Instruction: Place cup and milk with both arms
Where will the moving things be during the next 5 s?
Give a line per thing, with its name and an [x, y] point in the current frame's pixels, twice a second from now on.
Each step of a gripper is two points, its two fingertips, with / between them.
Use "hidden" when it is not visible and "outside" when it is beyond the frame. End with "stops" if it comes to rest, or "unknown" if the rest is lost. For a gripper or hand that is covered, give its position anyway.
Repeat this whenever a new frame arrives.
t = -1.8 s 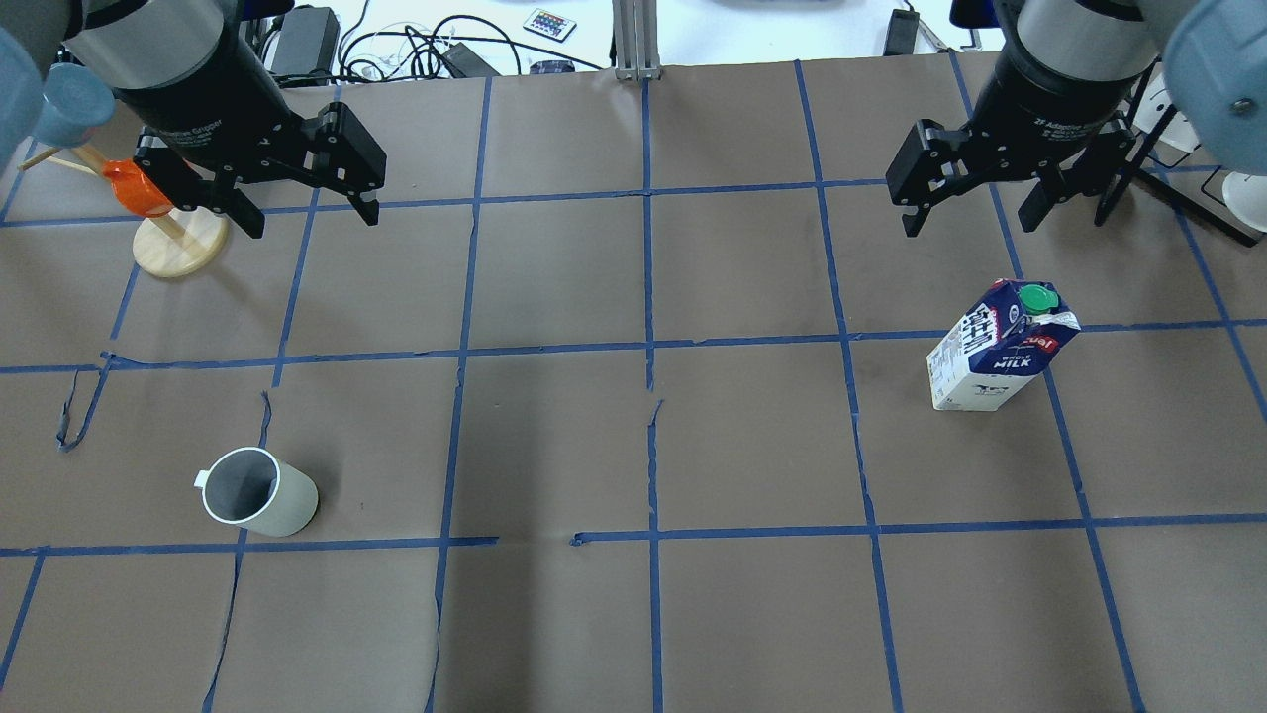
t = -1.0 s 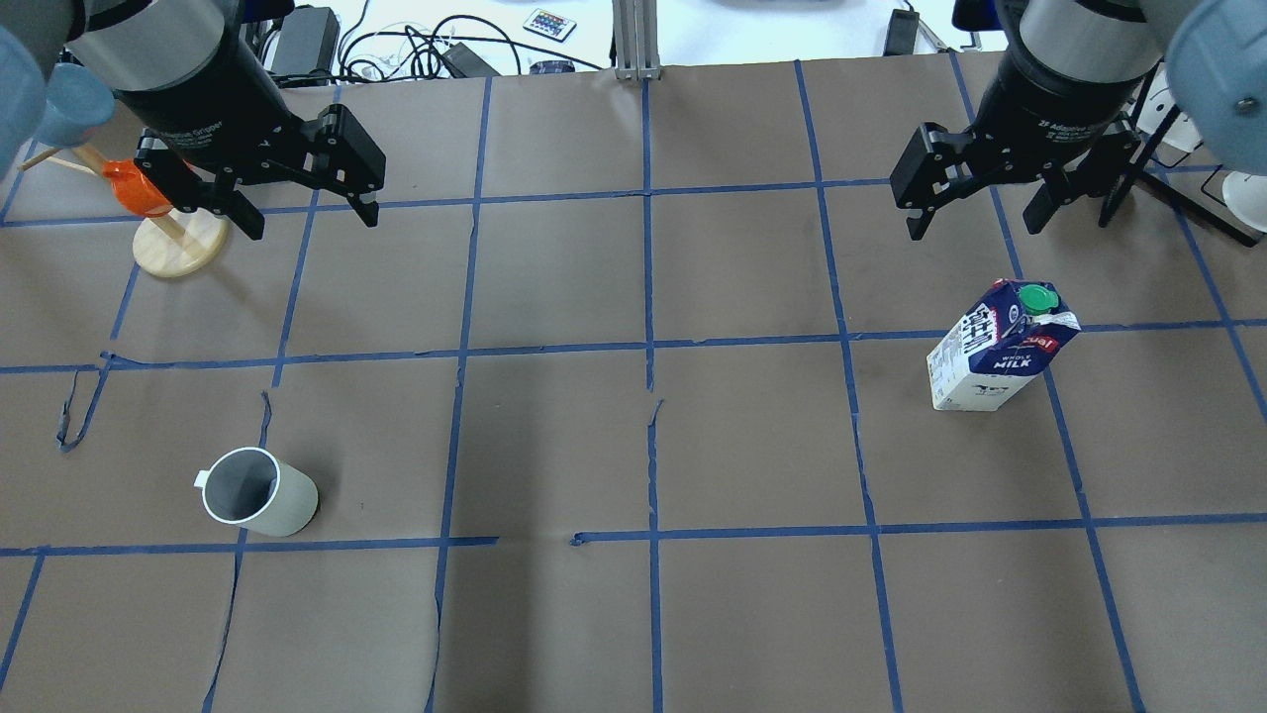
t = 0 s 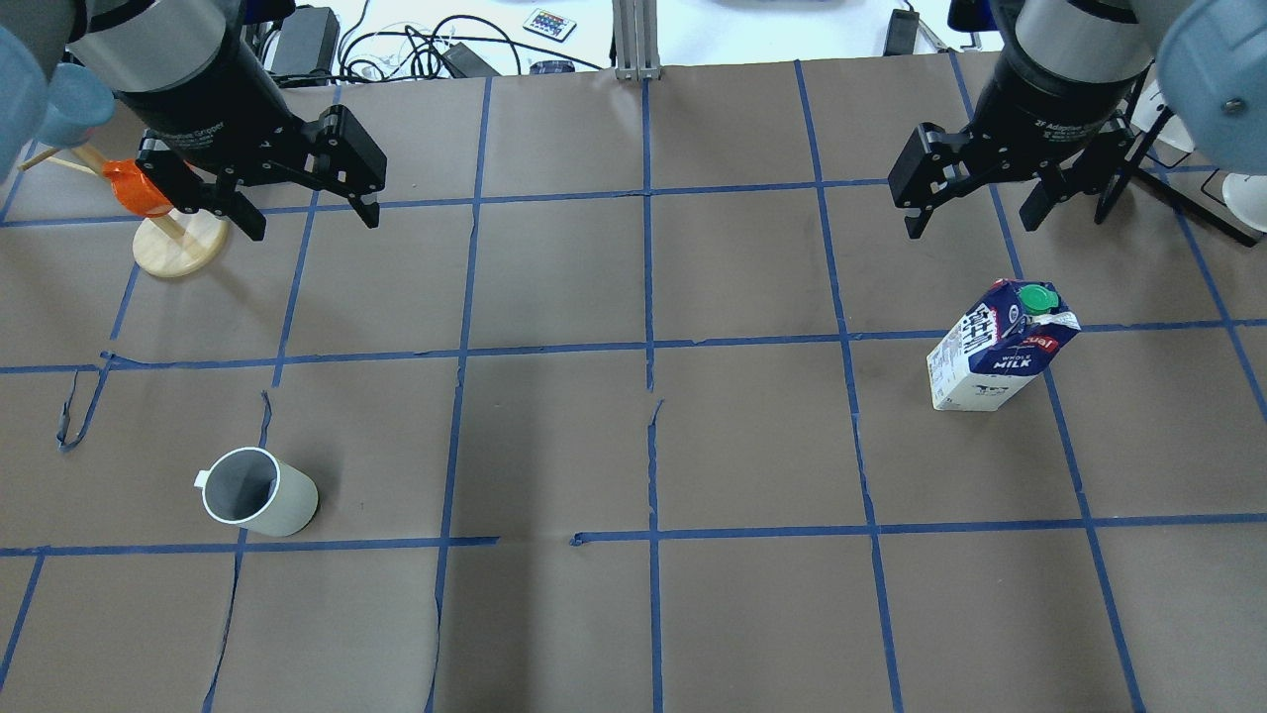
robot's left gripper: [267, 233]/[371, 219] [265, 233]/[370, 220] [264, 236]/[369, 224] [265, 277]/[369, 264] [261, 354]/[365, 346] [252, 430]/[346, 426] [236, 480]/[319, 476] [245, 487]/[322, 485] [273, 487]/[304, 486] [286, 484]/[290, 484] [281, 459]/[285, 458]
robot's right gripper: [914, 230]/[1020, 224] [917, 229]/[1023, 224] [919, 232]/[1026, 227] [962, 240]/[1069, 234] [997, 230]/[1100, 231] [1002, 285]/[1097, 288] [1008, 297]/[1098, 295] [995, 298]/[1083, 297] [987, 297]/[1062, 299] [986, 305]/[1054, 307] [988, 313]/[1053, 315]

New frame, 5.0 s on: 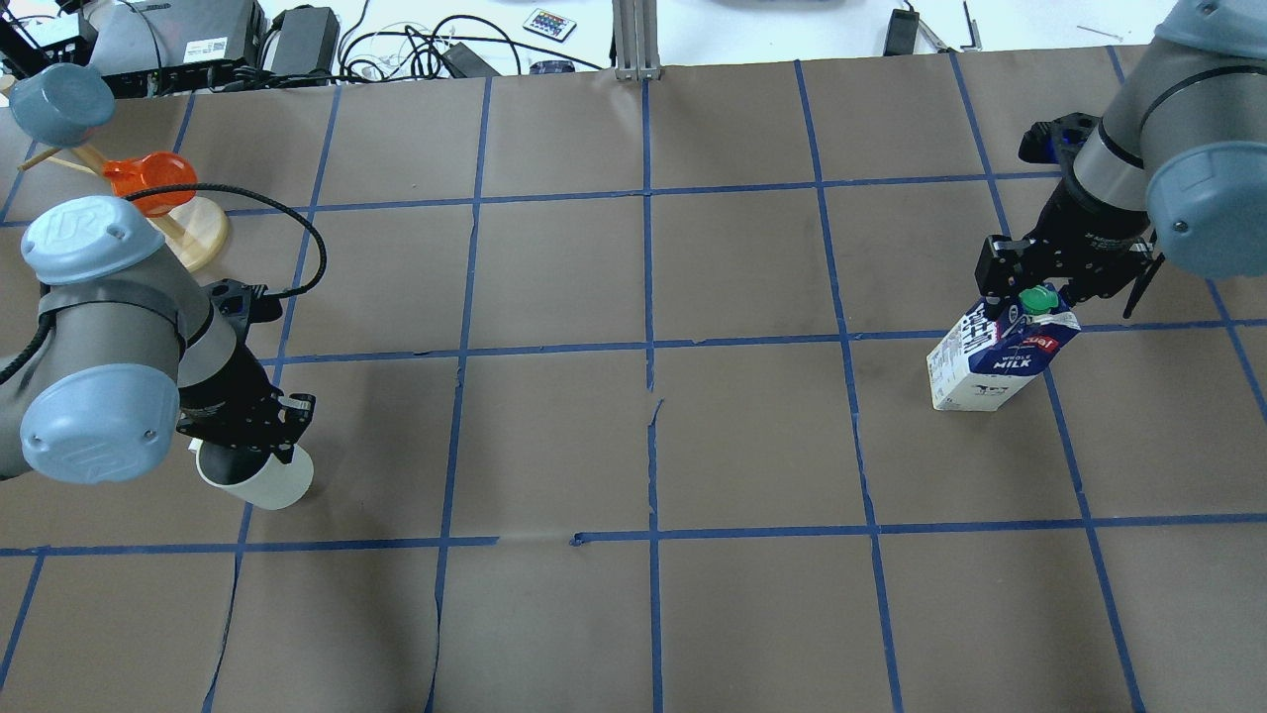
white mug: [253, 465] [342, 421] [432, 377] [524, 362] [603, 357] [635, 368] [649, 376] stops
blue and white milk carton: [1000, 347] [1001, 335] [1001, 324] [980, 318] [943, 322] [927, 321] [921, 322] [901, 323] [847, 325] [771, 325] [744, 332]
robot's left gripper: [285, 456]/[289, 455] [358, 399]/[362, 398] [466, 357]/[470, 356] [562, 340]/[566, 338] [638, 329]/[642, 328] [670, 344]/[673, 342] [682, 358]/[685, 357] [660, 342]/[704, 321] [544, 249]/[627, 224] [375, 202]/[473, 186] [333, 269]/[431, 259]
robot's right gripper: [989, 313]/[1052, 315] [1006, 311]/[1040, 312] [1005, 286]/[1039, 288] [989, 278]/[1022, 281] [948, 281]/[982, 286] [926, 283]/[960, 286] [924, 283]/[958, 287] [909, 284]/[942, 288] [844, 288]/[877, 290] [760, 293]/[792, 293] [724, 306]/[755, 304]

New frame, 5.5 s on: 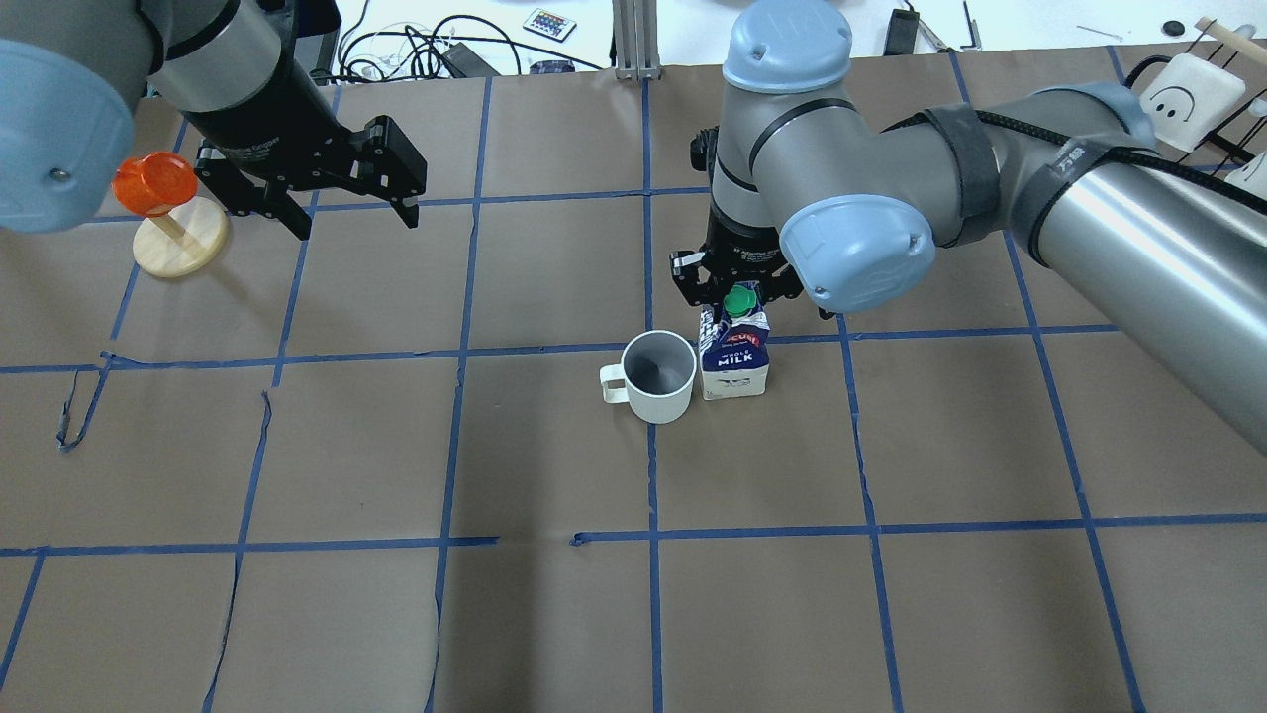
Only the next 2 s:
robot's right gripper: [719, 315]/[751, 312] [699, 296]/[771, 292] [769, 237]/[858, 236] [923, 173]/[1027, 178] [938, 194]/[1050, 200]

